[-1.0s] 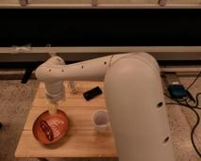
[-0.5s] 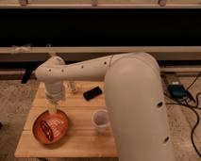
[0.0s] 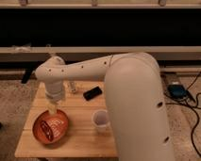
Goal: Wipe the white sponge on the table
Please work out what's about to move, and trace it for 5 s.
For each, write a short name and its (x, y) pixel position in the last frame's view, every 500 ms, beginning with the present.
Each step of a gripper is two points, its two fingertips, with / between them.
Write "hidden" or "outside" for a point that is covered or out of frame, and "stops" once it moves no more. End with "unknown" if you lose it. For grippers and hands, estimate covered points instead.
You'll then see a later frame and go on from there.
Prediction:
white sponge: hidden hidden hidden (119, 110) (119, 110) (119, 110) (119, 110) (119, 110) (121, 110) (124, 111) (129, 112)
robot's right gripper: (52, 117)/(62, 102) (52, 117)/(62, 102) (52, 117)/(62, 102) (62, 115)/(72, 101) (85, 112)/(97, 101) (100, 107)/(113, 99) (110, 111)/(125, 105) (111, 114)/(126, 109) (116, 115)/(125, 113) (122, 114)/(124, 114) (130, 115)/(131, 115)

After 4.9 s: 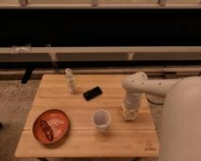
white sponge: (129, 113) (128, 107) (122, 101) (108, 98) (103, 102) (110, 111) (119, 118) (127, 112) (124, 104) (112, 100) (102, 100)
black rectangular block: (93, 93) (93, 93) (93, 93) (91, 93) (88, 94) stops
robot's right gripper: (129, 115)/(130, 115) (131, 110)/(132, 110) (124, 104)/(125, 104) (109, 98)/(110, 98) (101, 105)/(102, 104) (109, 115)/(110, 114) (121, 122)/(122, 121) (129, 115)/(130, 115) (128, 105)/(129, 105) (112, 101)/(118, 97) (98, 106)/(108, 97)

